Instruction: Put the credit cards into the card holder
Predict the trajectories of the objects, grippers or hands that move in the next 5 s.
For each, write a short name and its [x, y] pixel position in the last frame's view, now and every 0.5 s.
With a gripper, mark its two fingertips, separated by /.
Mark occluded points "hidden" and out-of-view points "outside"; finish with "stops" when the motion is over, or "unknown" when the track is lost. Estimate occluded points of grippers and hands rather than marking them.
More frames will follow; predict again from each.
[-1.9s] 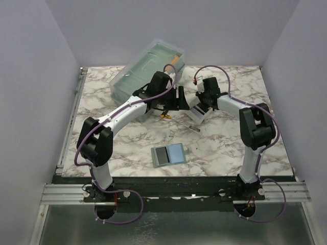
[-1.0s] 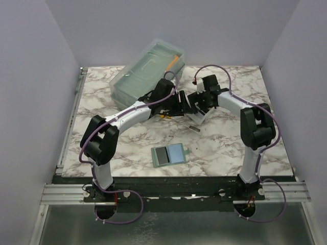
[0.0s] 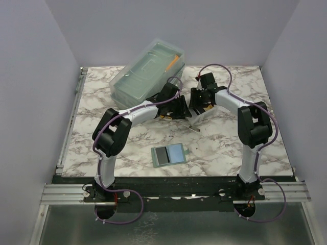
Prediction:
white credit card with black stripe: [198, 110] [197, 111] [196, 111] [195, 111] [196, 112] [196, 113] [197, 112] [197, 109] [186, 109] [173, 115] [168, 115]
robot's left gripper: [185, 117]/[191, 116] [183, 119]/[186, 118] [183, 119]/[186, 119] [183, 120]/[186, 119] [184, 118]/[186, 118] [183, 118]/[186, 117] [183, 117]/[186, 117] [182, 113]/[187, 112] [169, 110]/[176, 106] [167, 116]/[169, 112] [168, 115]/[168, 114]
robot's right gripper: [189, 108]/[195, 108] [189, 109]/[195, 110] [191, 109]/[194, 110] [189, 108]/[191, 109] [186, 111]/[190, 113] [188, 114]/[192, 114] [191, 110]/[192, 110] [196, 100]/[196, 100] [188, 99]/[188, 99] [171, 108]/[171, 108] [168, 108]/[168, 108]

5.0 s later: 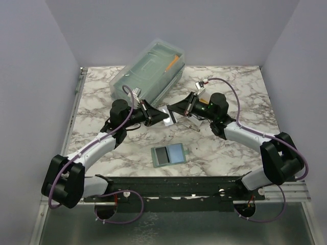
white credit card with black stripe: [168, 115] [165, 137] [162, 157] [163, 157] stops
robot's left gripper: [168, 115]/[168, 114] [163, 137]/[163, 137] [164, 159]/[164, 159] [165, 159]/[165, 159] [166, 159]/[166, 159] [166, 158]/[166, 158] [166, 158]/[166, 158] [167, 153]/[167, 153] [167, 153]/[167, 153] [166, 155]/[166, 155] [167, 156]/[167, 156]
robot's right gripper: [168, 108]/[168, 108] [174, 127]/[179, 128] [176, 150]/[178, 150] [178, 154]/[179, 154] stops

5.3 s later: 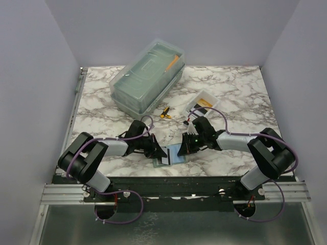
green card holder: [169, 155] [169, 155] [170, 155] [171, 154] [173, 154] [173, 154] [173, 154] [170, 151] [168, 151] [166, 152] [162, 153]
white credit card with black stripe: [165, 156] [165, 156] [165, 155] [167, 154] [169, 153] [171, 152] [172, 152] [172, 152] [170, 152] [169, 153] [165, 154]
robot's left gripper: [167, 155]/[167, 155] [167, 154]/[167, 154] [167, 154]/[167, 154] [169, 151]/[169, 151] [170, 151]/[170, 151] [173, 152]/[173, 152] [174, 151]/[174, 151] [173, 149]/[176, 147] [171, 149]/[180, 145] [169, 150]/[181, 147] [163, 151]/[177, 149]
robot's right gripper: [179, 154]/[179, 154] [179, 154]/[179, 154] [179, 154]/[179, 154] [178, 154]/[179, 154] [180, 152]/[184, 152] [185, 153]/[190, 154] [187, 153]/[189, 154] [186, 154]/[186, 154] stops

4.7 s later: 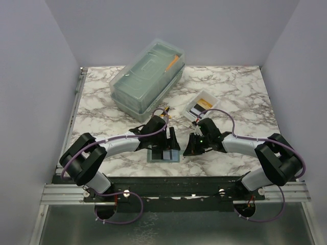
robot's left gripper: [166, 151]/[179, 149] [163, 151]/[178, 149] [158, 151]/[172, 150] [155, 149]/[169, 147] [160, 150]/[172, 148] [164, 149]/[176, 147] [165, 150]/[167, 150] [163, 153]/[163, 153] stops
robot's right gripper: [184, 154]/[185, 154] [183, 154]/[183, 154] [182, 153]/[182, 153] [182, 153]/[182, 153] [182, 153]/[182, 153] [182, 153]/[182, 153] [175, 149]/[177, 150] [172, 150]/[176, 152] [172, 150]/[175, 152] [172, 151]/[175, 152] [170, 153]/[173, 154]

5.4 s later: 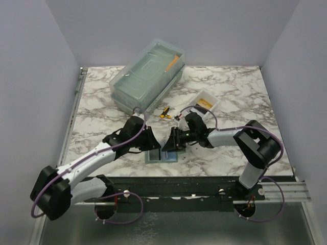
white credit card with black stripe: [162, 152] [159, 152] [155, 152] stops
small white card tray: [202, 106] [201, 108] [200, 110] [200, 110] [199, 110] [199, 110] [199, 110] [199, 109] [201, 106] [200, 107] [196, 111]
robot's left gripper: [159, 147]/[161, 146] [139, 139]/[151, 136] [142, 155]/[152, 152] [145, 155]/[151, 153] [145, 154]/[151, 153] [145, 154]/[151, 153] [145, 154]/[151, 153] [145, 154]/[151, 153] [145, 154]/[151, 152] [145, 154]/[151, 152] [148, 143]/[159, 140]
robot's right gripper: [162, 150]/[165, 151] [163, 139]/[166, 140] [189, 104]/[198, 102] [198, 107]/[204, 104] [194, 107]/[200, 103] [196, 106]/[200, 103] [196, 105]/[200, 102] [197, 106]/[202, 103] [202, 103]/[204, 101] [208, 99]/[210, 99] [195, 108]/[201, 104]

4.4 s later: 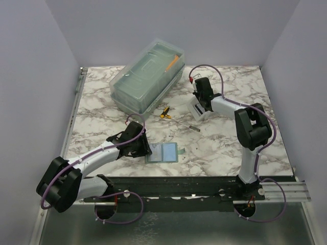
small white card tray: [201, 106] [197, 110] [194, 113] [193, 114] [194, 113] [197, 110] stops
robot's left gripper: [145, 154]/[151, 152] [146, 149]/[156, 147] [160, 130]/[170, 127] [174, 116]/[182, 114] [177, 115]/[185, 114] [177, 116]/[187, 115] [180, 110]/[191, 108] [179, 114]/[190, 112] [179, 115]/[190, 113] [179, 115]/[188, 114] [178, 107]/[189, 107]
robot's right gripper: [207, 100]/[208, 99] [200, 104]/[206, 101] [184, 118]/[188, 113] [192, 110]/[198, 105] [192, 109]/[196, 104] [198, 103]/[199, 102] [193, 105]/[199, 100] [188, 111]/[196, 105] [188, 108]/[191, 106] [187, 112]/[188, 111] [191, 104]/[198, 101]

